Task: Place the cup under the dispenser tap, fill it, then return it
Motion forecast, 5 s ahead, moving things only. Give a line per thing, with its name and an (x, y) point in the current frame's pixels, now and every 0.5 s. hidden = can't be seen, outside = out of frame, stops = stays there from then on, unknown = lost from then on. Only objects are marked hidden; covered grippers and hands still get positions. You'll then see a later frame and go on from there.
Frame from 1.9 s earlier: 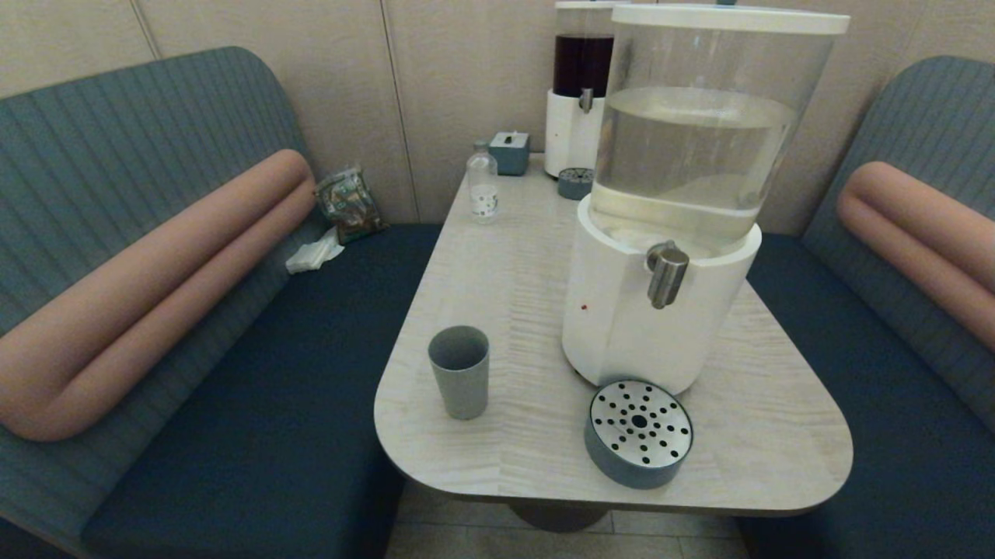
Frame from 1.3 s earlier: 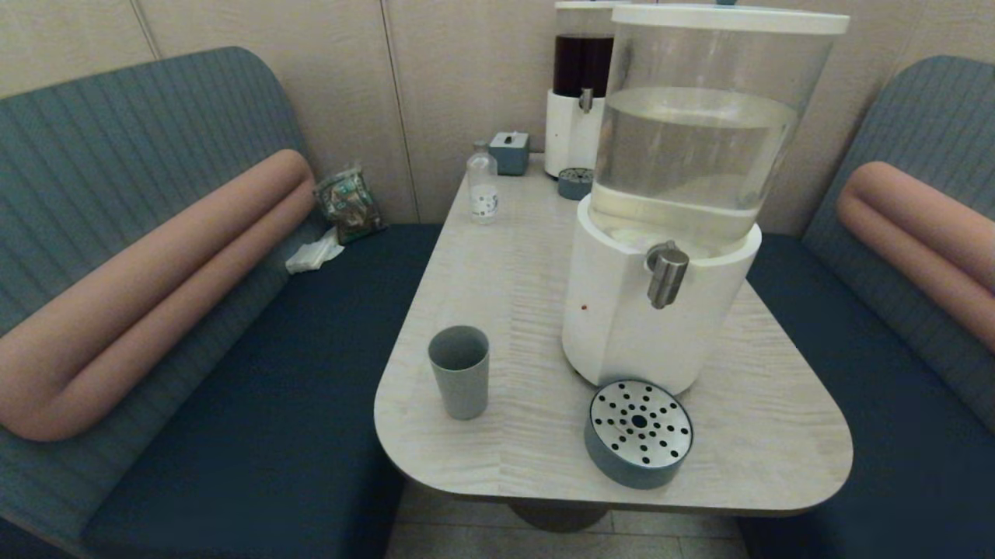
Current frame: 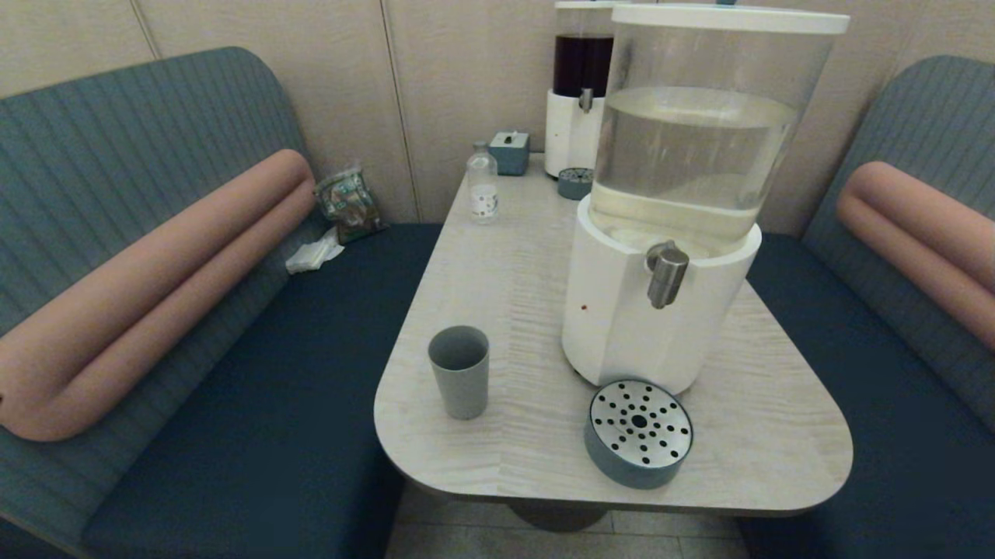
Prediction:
robot's left gripper: outside (131, 415) (265, 421) (350, 414) (410, 383) (430, 373) (447, 372) (453, 369) (461, 376) (456, 366) (454, 354)

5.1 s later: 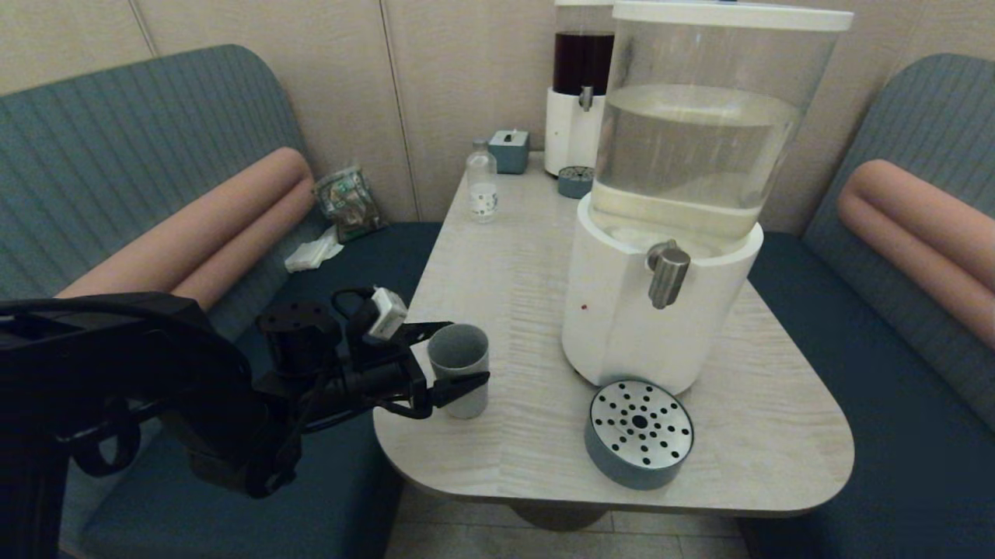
grey cup: (460, 371) (459, 364) (484, 358) (571, 352) (621, 355) (628, 365) (635, 373) (641, 376) (647, 379) stops
robot's left gripper: (455, 353) (459, 352) (478, 343) (576, 332) (623, 347) (631, 368) (629, 369) (631, 365) (631, 369) (617, 387) (583, 405)

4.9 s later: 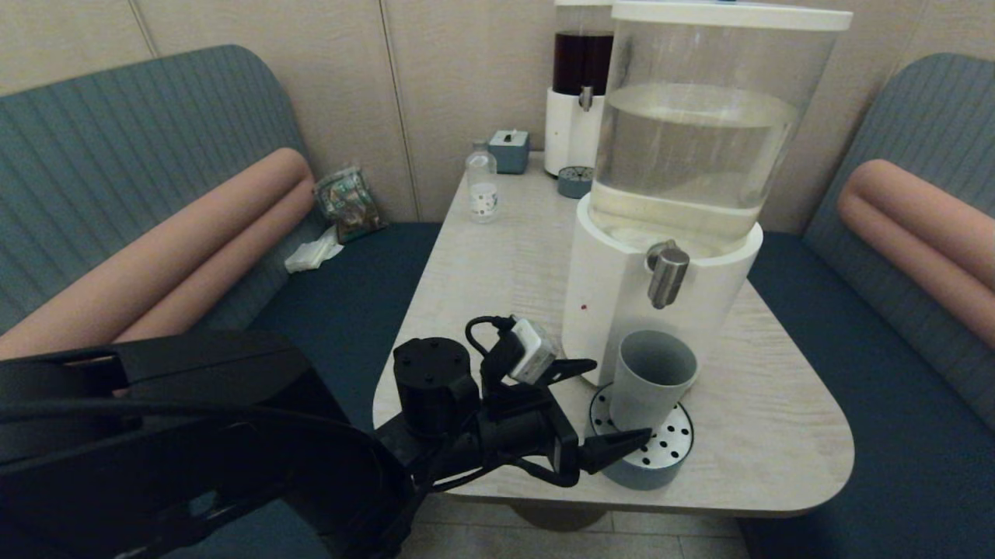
robot's left gripper: (600, 401) (488, 373) (132, 320) outside outside outside stops
robot's right gripper: outside outside outside outside outside outside outside outside outside (801, 243) (737, 254)

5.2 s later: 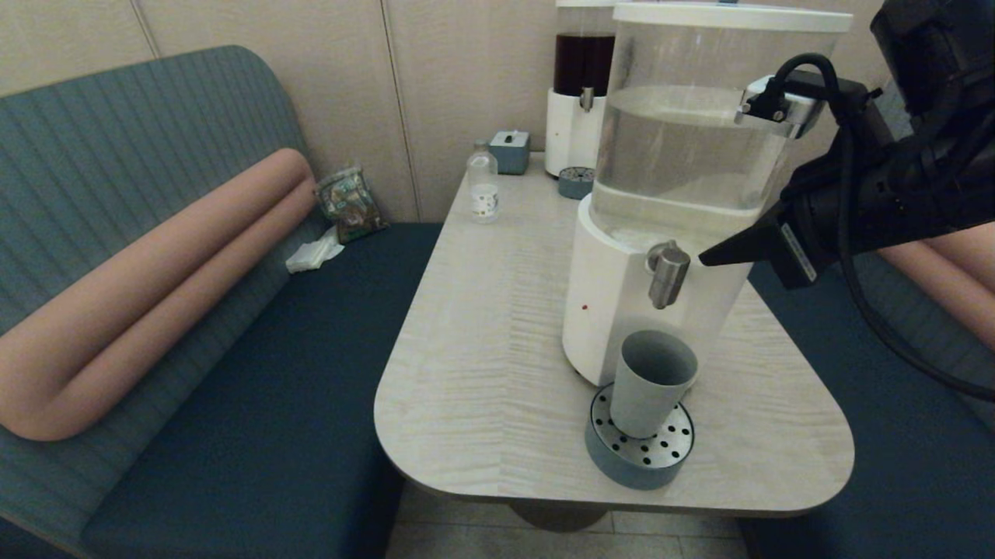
metal tap lever: (672, 248) (671, 248) (665, 245) (652, 244) stops
robot's right gripper: (722, 250) (696, 239) (676, 245) (663, 241) (653, 241) (653, 241) (685, 227) (740, 250) (892, 349) (892, 307) (749, 214)

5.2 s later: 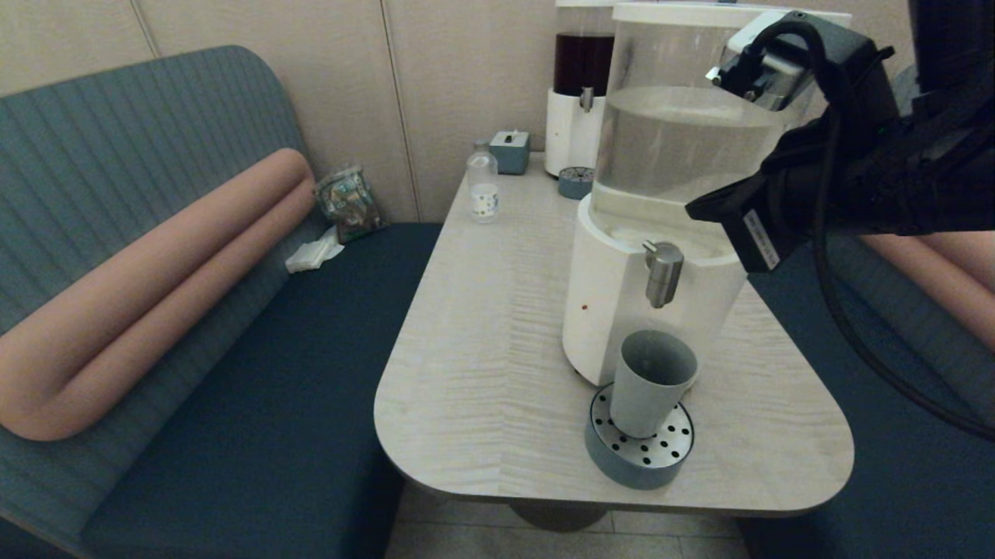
robot's right gripper: (709, 206) (670, 224) (662, 227) (654, 229) (648, 240) (645, 238) (650, 238) (655, 237) (662, 237) (665, 237) (654, 244)

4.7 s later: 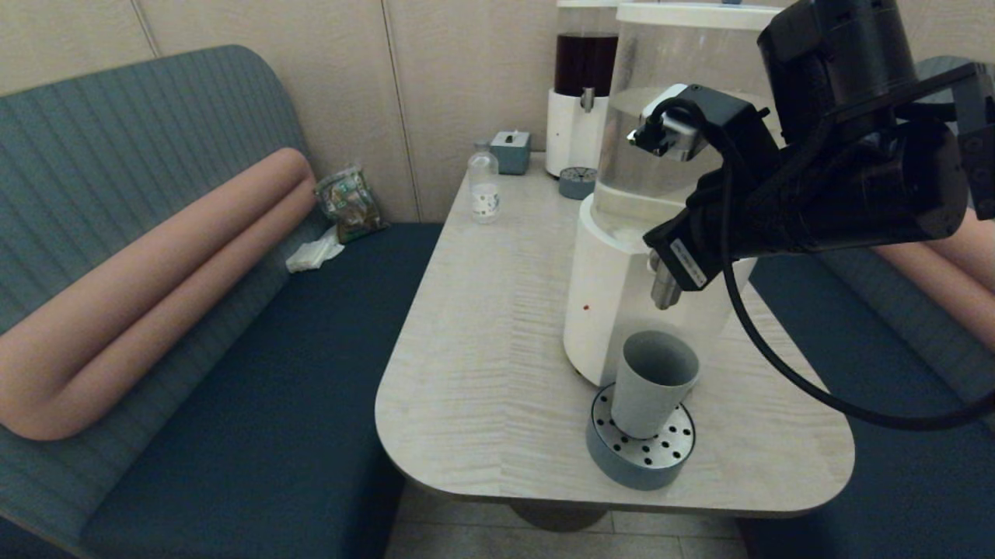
robot's left gripper: outside outside outside outside outside outside outside outside outside (123, 27) (362, 375)
robot's right gripper: (666, 238) (644, 245) (719, 180) outside stops

